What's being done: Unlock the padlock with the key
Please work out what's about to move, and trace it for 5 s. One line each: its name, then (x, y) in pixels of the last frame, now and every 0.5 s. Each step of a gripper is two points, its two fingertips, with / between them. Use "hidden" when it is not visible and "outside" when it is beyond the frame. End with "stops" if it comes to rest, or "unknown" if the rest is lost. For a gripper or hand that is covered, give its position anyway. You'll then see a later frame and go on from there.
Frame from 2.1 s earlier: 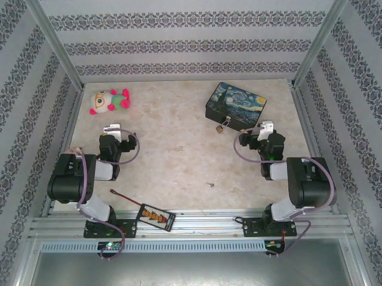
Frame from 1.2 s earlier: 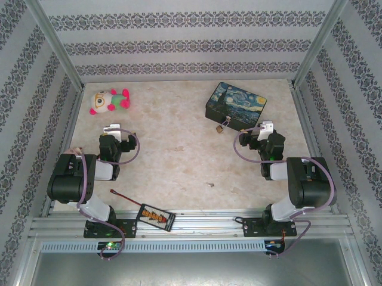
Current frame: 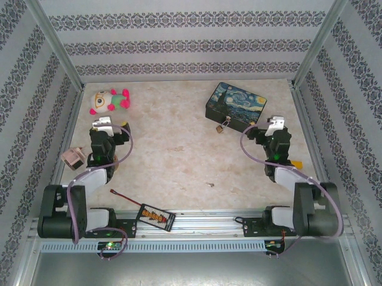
Starry Night tin box: (236, 108) (236, 108) (236, 108) (236, 108) (228, 109) (213, 114) (189, 126) (178, 132) (178, 132) (182, 130) (184, 129)
brass padlock: (222, 127) (222, 127) (222, 127) (222, 127) (218, 130) (209, 138) (193, 150) (187, 155) (187, 155) (189, 156) (190, 156)
robot's left gripper: (102, 126)/(123, 123) (126, 100)/(147, 97) (179, 99)/(197, 99) (200, 99)/(215, 99) (207, 104)/(215, 104) (185, 117)/(192, 117) (157, 137)/(165, 136) (154, 136)/(165, 133) (152, 142)/(164, 139) (162, 141)/(173, 138) (162, 140)/(174, 137)
robot's right gripper: (254, 123)/(274, 125) (264, 111)/(284, 120) (255, 112)/(271, 122) (253, 112)/(266, 121) (248, 111)/(257, 117) (227, 113)/(236, 117) (198, 126)/(208, 127) (195, 131)/(208, 132) (213, 155)/(226, 154) (214, 180)/(223, 178) (211, 188)/(219, 186)

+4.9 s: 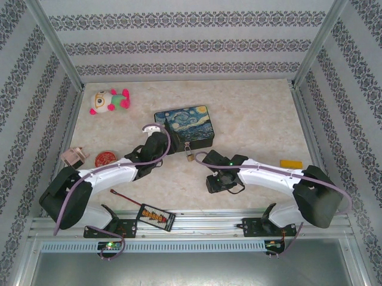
robot's left gripper: (164, 141)/(175, 138) (157, 141)/(170, 137) (155, 141)/(169, 137) (152, 139)/(167, 136) (154, 138)/(170, 138) (177, 139)/(188, 148) (197, 141)/(203, 151) (201, 142)/(205, 148) (203, 143)/(203, 144) (199, 138)/(199, 138) (201, 138)/(201, 138)
robot's right gripper: (212, 188)/(220, 186) (208, 188)/(215, 187) (213, 187)/(215, 187) (211, 182)/(211, 182) (210, 167)/(210, 167) (203, 147)/(203, 147) (201, 148)/(201, 148) (200, 147)/(201, 147) (201, 147)/(201, 147) (207, 140)/(211, 141) (204, 139)/(208, 142)

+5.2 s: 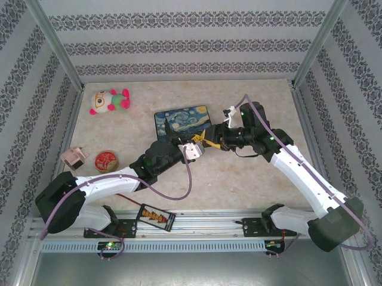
small silver key: hidden hidden (198, 138) (200, 134) (201, 129) (203, 125) (203, 125) (202, 125) (199, 125) hidden hidden
robot's left gripper: (201, 138)/(201, 138) (201, 138)/(201, 138) (196, 131)/(203, 144) (180, 128)/(195, 148) (179, 116)/(188, 122) (195, 124)/(199, 127) (199, 122)/(201, 124) (200, 122)/(201, 123) (198, 124)/(198, 124) (205, 133)/(205, 133) (197, 144)/(197, 144)
robot's right gripper: (201, 137)/(206, 141) (198, 139)/(201, 142) (200, 140)/(200, 140) (205, 131)/(205, 131) (206, 130)/(206, 130) (206, 128)/(206, 128) (203, 129)/(203, 129) (202, 129)/(202, 129) (205, 130)/(208, 128) (212, 139)/(216, 135) (210, 142)/(213, 140)

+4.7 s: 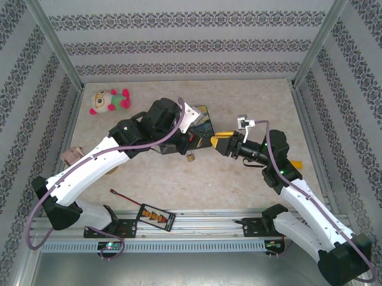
small silver key: hidden hidden hidden (198, 145) (197, 145) (197, 145) (199, 146) (212, 152) (224, 164) stops
robot's left gripper: (200, 140)/(200, 140) (196, 145)/(196, 145) (196, 142)/(196, 142) (198, 142)/(198, 142) (197, 141)/(197, 141) (197, 141)/(197, 141) (184, 129)/(196, 138) (170, 133)/(191, 135) (170, 156)/(191, 154) (181, 156)/(198, 153) (182, 154)/(195, 151)
robot's right gripper: (212, 139)/(215, 135) (209, 142)/(211, 140) (198, 149)/(199, 145) (198, 148)/(199, 145) (198, 148)/(198, 146) (197, 147)/(197, 146) (201, 144)/(201, 144) (214, 156)/(215, 156) (225, 168)/(225, 168) stops

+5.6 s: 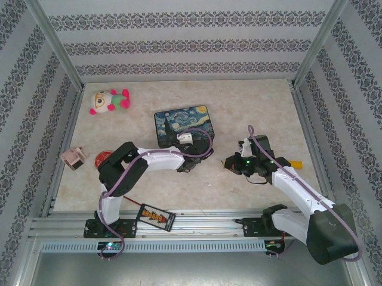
small silver key: (222, 162) (222, 161) (222, 163) (219, 165) (215, 165) (212, 165) (209, 163) (208, 163) (209, 164) (209, 164) (208, 162)
robot's left gripper: (183, 155)/(191, 154) (184, 154)/(192, 153) (187, 153)/(192, 153) (195, 155)/(200, 154) (200, 155)/(204, 153) (201, 154)/(205, 152) stops
robot's right gripper: (224, 165)/(224, 165) (224, 164)/(224, 165) (223, 164)/(223, 164) (221, 172)/(222, 172) (216, 169)/(216, 169) (213, 167)/(213, 167) (209, 165)/(209, 165) (208, 164)/(208, 164) (210, 167)/(211, 167) (210, 166)/(210, 166) (209, 164)/(209, 164)

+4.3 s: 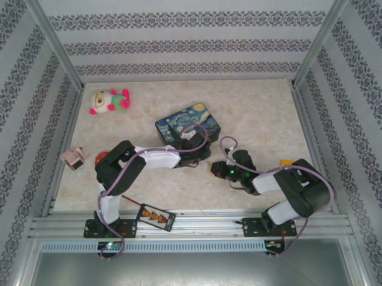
small silver key: (209, 164) (208, 162) (208, 161) (208, 160) (208, 160) (208, 159) (209, 158) (209, 157) stops
robot's right gripper: (210, 167)/(210, 167) (210, 164)/(210, 164) (209, 164)/(209, 164) (209, 163)/(209, 163) (209, 162)/(210, 162) (209, 162)/(210, 162) (211, 160)/(211, 160) (211, 159)/(211, 159) (210, 158)/(210, 158) (211, 157)/(211, 157) (212, 155)/(212, 155)

